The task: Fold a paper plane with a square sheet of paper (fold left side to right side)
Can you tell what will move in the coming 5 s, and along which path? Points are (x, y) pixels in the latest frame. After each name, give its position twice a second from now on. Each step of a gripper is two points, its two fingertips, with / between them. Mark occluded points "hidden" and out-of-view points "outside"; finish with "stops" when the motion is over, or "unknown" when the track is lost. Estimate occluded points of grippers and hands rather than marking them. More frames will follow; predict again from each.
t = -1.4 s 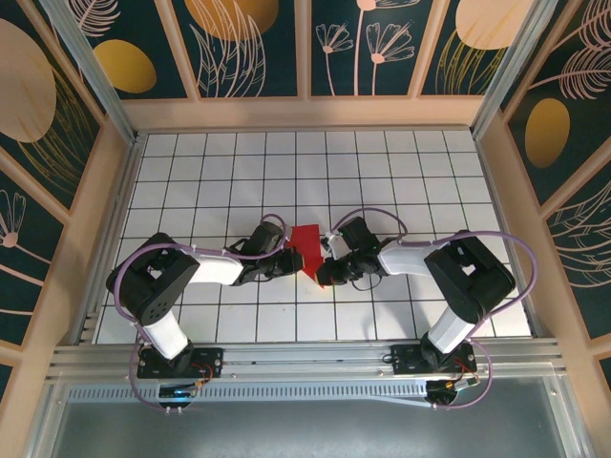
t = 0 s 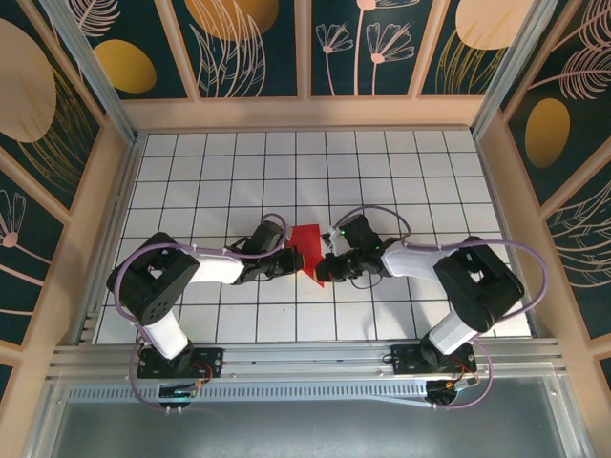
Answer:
robot's left gripper: (301, 263)/(301, 263) (301, 262)/(301, 262) (294, 249)/(294, 249) (290, 258)/(290, 258) (301, 264)/(301, 264) (310, 265)/(310, 265) (309, 268)/(309, 268) (306, 266)/(306, 266) (284, 255)/(284, 255) (269, 248)/(269, 248) (301, 255)/(301, 255)

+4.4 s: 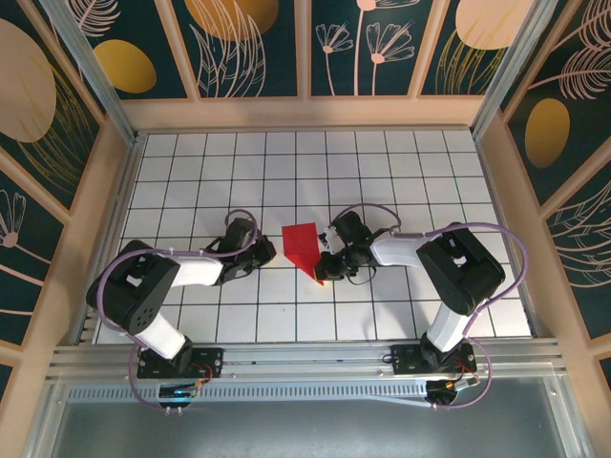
robot's left gripper: (272, 250)/(272, 250) (298, 253)/(298, 253) (302, 258)/(302, 258) (301, 258)/(301, 258) (301, 258)/(301, 258) (301, 258)/(301, 258) (301, 258)/(301, 258) (300, 241)/(308, 238) (265, 245)/(277, 238) (268, 249)/(281, 240) (278, 243)/(290, 234)
robot's right gripper: (317, 279)/(317, 279) (317, 279)/(317, 279) (317, 279)/(317, 279) (316, 279)/(316, 279) (306, 270)/(306, 270) (310, 274)/(310, 274) (325, 287)/(325, 287) (330, 247)/(340, 247) (317, 253)/(326, 251) (317, 252)/(317, 252) (321, 248)/(321, 248)

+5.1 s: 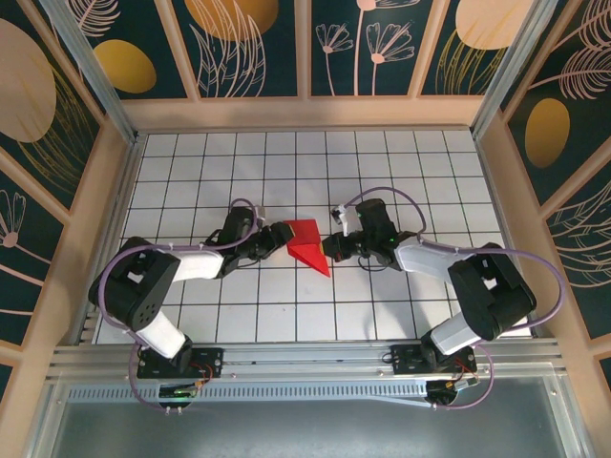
robot's left gripper: (281, 242)/(292, 234) (290, 241)/(297, 235) (294, 236)/(296, 234) (295, 232)/(295, 232) (296, 229)/(296, 229) (296, 227)/(296, 227) (296, 228)/(296, 228) (295, 230)/(295, 230) (278, 229)/(287, 223) (245, 232)/(254, 223) (251, 244)/(259, 237)
robot's right gripper: (321, 247)/(321, 247) (321, 248)/(321, 248) (321, 250)/(323, 250) (334, 233)/(345, 231) (316, 260)/(331, 254) (307, 265)/(322, 258) (311, 263)/(323, 258) (314, 261)/(320, 259) (318, 262)/(318, 262) (316, 266)/(316, 266) (313, 268)/(313, 268)

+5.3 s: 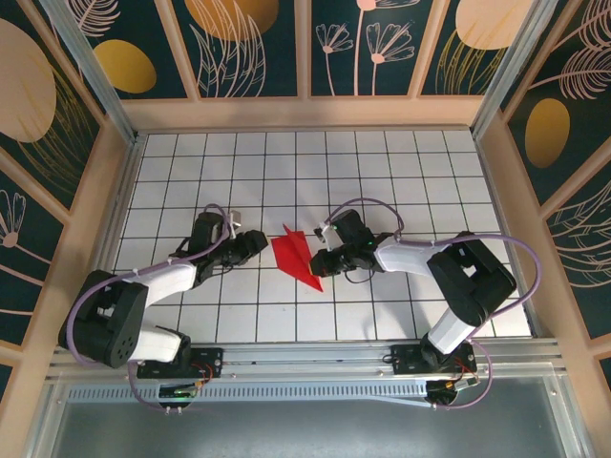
robot's left gripper: (260, 248)/(268, 242) (273, 254)/(281, 248) (283, 254)/(291, 249) (289, 253)/(297, 248) stops
robot's right gripper: (311, 270)/(311, 270) (310, 275)/(310, 275) (310, 276)/(310, 276) (310, 276)/(310, 276) (309, 276)/(310, 276) (306, 271)/(312, 271) (311, 255)/(317, 256) (306, 257)/(311, 258) (309, 260)/(309, 260) stops

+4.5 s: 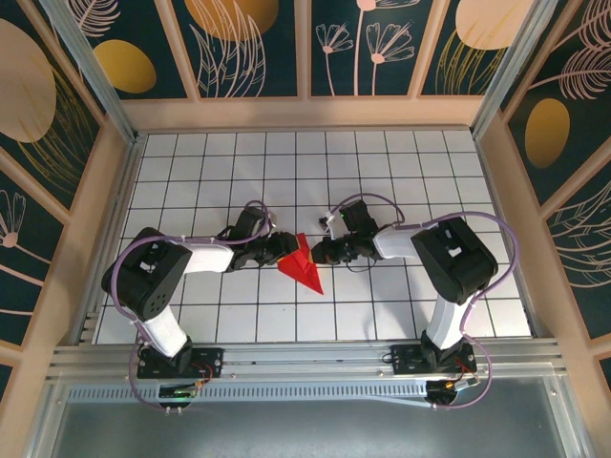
robot's right gripper: (310, 260)/(310, 260) (311, 260)/(311, 260) (311, 260)/(311, 260) (311, 261)/(311, 261) (311, 261)/(311, 261) (311, 261)/(311, 261) (308, 260)/(311, 260) (316, 250)/(316, 250) (308, 282)/(308, 282) (311, 286)/(311, 286) (312, 287)/(312, 287)

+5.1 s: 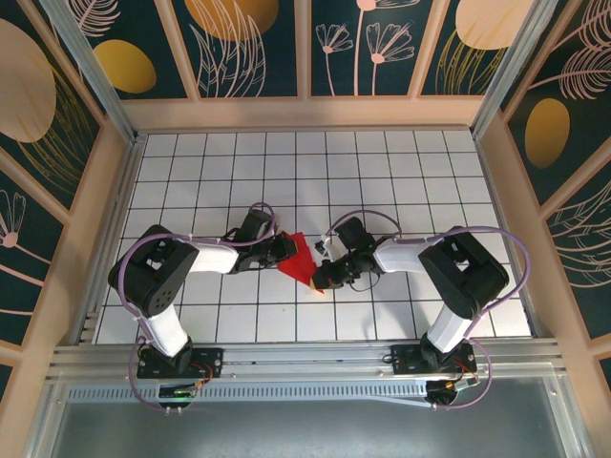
robot's left gripper: (293, 251)/(295, 250) (293, 251)/(295, 250) (293, 251)/(295, 250) (293, 251)/(295, 250) (293, 251)/(295, 250) (293, 251)/(295, 250) (293, 251)/(295, 250) (293, 251)/(295, 250) (293, 251)/(295, 250) (292, 239)/(296, 237) (304, 252)/(306, 251)
robot's right gripper: (312, 287)/(312, 287) (315, 287)/(315, 287) (316, 287)/(316, 287) (317, 289)/(317, 289) (323, 296)/(323, 296) (316, 272)/(316, 272) (314, 274)/(314, 274) stops

